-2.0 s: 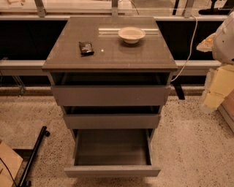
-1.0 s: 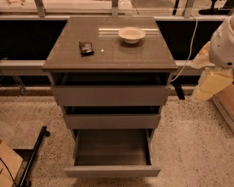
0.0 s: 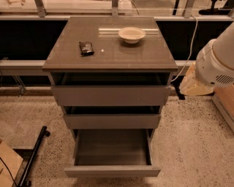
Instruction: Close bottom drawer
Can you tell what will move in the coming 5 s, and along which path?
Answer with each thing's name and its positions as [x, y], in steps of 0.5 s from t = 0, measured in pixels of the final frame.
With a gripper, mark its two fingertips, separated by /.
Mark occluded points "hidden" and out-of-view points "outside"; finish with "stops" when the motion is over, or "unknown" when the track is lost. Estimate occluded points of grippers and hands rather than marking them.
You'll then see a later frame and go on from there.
robot gripper with yellow fingers: [181, 93]/[180, 89] [176, 100]/[175, 96] [165, 116]/[164, 112] [157, 128]/[156, 124] [154, 131]/[153, 128] [148, 134]/[147, 130] [141, 136]/[141, 133] [140, 138]/[139, 135] [139, 143]/[138, 140] [135, 148]/[135, 145] [133, 152]/[133, 149]

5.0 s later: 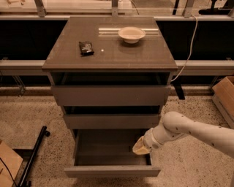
grey bottom drawer: [113, 153] [113, 153] [113, 153] [113, 153] [113, 153] [113, 153] [113, 152] [113, 150] [113, 147] [112, 143] [113, 140]
robot gripper with yellow fingers: [133, 152]/[133, 149] [131, 154]/[131, 152] [131, 155]/[131, 153] [131, 160]/[130, 157] [132, 166]/[132, 163] [136, 171]/[135, 169] [139, 176]/[138, 174] [138, 174]/[137, 172] [136, 170]/[135, 168] [134, 166]/[133, 163] [132, 163]/[131, 161]

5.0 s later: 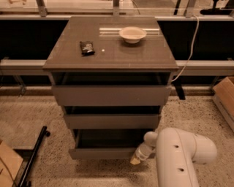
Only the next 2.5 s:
grey bottom drawer: [113, 140] [112, 135] [112, 133] [112, 132] stops
robot gripper with yellow fingers: [132, 163]/[131, 161] [132, 158]/[131, 156] [132, 154]/[131, 151] [133, 150]/[132, 148] [132, 150]/[131, 148] [132, 158]/[133, 141]

